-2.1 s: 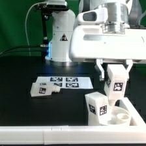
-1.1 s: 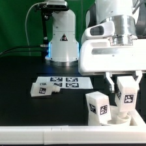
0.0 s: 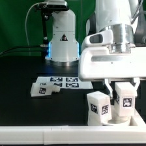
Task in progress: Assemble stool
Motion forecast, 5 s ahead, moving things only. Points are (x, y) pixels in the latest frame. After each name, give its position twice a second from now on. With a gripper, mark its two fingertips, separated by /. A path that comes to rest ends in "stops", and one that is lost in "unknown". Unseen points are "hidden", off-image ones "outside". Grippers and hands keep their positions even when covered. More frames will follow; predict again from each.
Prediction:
white stool leg: (125, 100) (124, 101) (124, 101) (123, 101) (124, 101) (125, 101) (128, 103) (130, 104) stops
gripper: (116, 98)/(130, 98) (110, 101)/(134, 100) (115, 95)/(142, 94) (109, 98)/(138, 98) (113, 99)/(136, 99) (119, 98)/(132, 101) (120, 97)/(129, 102) (123, 98)/(125, 103) (122, 85)/(141, 92) (117, 87)/(145, 91) (118, 88)/outside

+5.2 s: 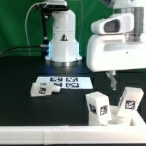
white stool leg: (130, 103) (130, 103) (130, 103) (129, 103) (129, 102) (128, 102) (125, 103) (124, 103) (124, 104) (122, 104) (120, 104)
white stool leg: (99, 108) (99, 108) (99, 108) (99, 107) (98, 106) (99, 105) (102, 108) (100, 107) (99, 107) (98, 107) (97, 107)
gripper: (121, 89)/outside (122, 91)/(138, 85) (130, 102)/(131, 93) (128, 100)/(131, 96) (122, 97)/(134, 96) (121, 97)/(135, 98) (120, 97)/(134, 100) (122, 97)/(129, 101) (125, 97)/(127, 102) (129, 97)/(125, 102) (126, 84)/(135, 91)

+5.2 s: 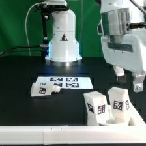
white stool leg: (120, 104) (120, 104) (120, 104) (120, 104) (120, 104) (119, 104) (119, 103) (124, 102) (126, 103) (128, 105) (129, 106)
white stool leg: (96, 107) (96, 107) (96, 107) (96, 107) (96, 107) (95, 107) (95, 106) (94, 106) (96, 107) (98, 108) (101, 104)
gripper: (123, 83)/(137, 90) (116, 81)/(143, 85) (113, 83)/(144, 83) (116, 90)/(138, 87) (111, 94)/(129, 89) (116, 102)/(130, 96) (117, 100)/(127, 98) (116, 97)/(132, 98) (120, 96)/(133, 100) (125, 97)/(131, 102) (133, 98)/(131, 103)

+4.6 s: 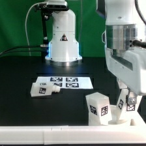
white stool leg: (128, 105) (130, 106) (125, 105) (125, 105) (125, 105) (125, 105) (125, 105) (125, 105) (125, 105) (124, 104) (120, 107)
white stool leg: (99, 108) (101, 103) (94, 107) (94, 107) (94, 107) (94, 107) (94, 107) (94, 107) (94, 107) (93, 101) (94, 98)
round white stool seat: (110, 119) (109, 117) (106, 119) (106, 119) (106, 119) (106, 119) (106, 119) (106, 119) (106, 119) (104, 117) (107, 117)
gripper: (125, 97)/(131, 102) (134, 98)/(131, 103) (134, 98)/(131, 103) (128, 85)/(139, 95) (120, 86)/(143, 92) (119, 87)/outside (118, 92)/(139, 88) (122, 95)/(131, 90) (122, 105)/(123, 97) (120, 102)/(124, 99) (113, 108)/(124, 105)

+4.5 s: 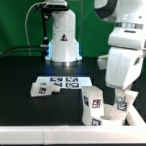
white stool leg: (124, 104) (120, 107) (117, 109) (108, 110) (101, 109) (99, 108) stops
white stool leg: (93, 101) (94, 98) (96, 96) (100, 95) (104, 95) (105, 95) stops
round white stool seat: (104, 117) (107, 117) (109, 117) (110, 117) (110, 119) stops
gripper: (120, 102)/(124, 99) (113, 108)/(124, 105) (109, 110)/(124, 110) (101, 107)/(116, 109) (94, 103)/(104, 108) (90, 100)/(107, 109) (83, 78)/(101, 84) (60, 75)/(73, 79) (57, 75)/(68, 80) (44, 75)/(50, 80) (40, 78)/(44, 83)

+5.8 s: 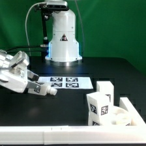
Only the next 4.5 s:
white stool leg: (41, 89) (41, 89) (41, 89) (41, 89) (43, 85) (50, 70) (59, 64) (72, 58) (91, 59) (103, 61)
gripper: (37, 80)/(39, 87) (38, 78)/(39, 85) (39, 78)/(40, 85) (38, 84)/(40, 91) (39, 85)/(40, 89) (43, 73)/(46, 75) (54, 61)/(59, 62) (66, 56)/(73, 57) (99, 57)/(111, 57) (110, 67)/(126, 68)

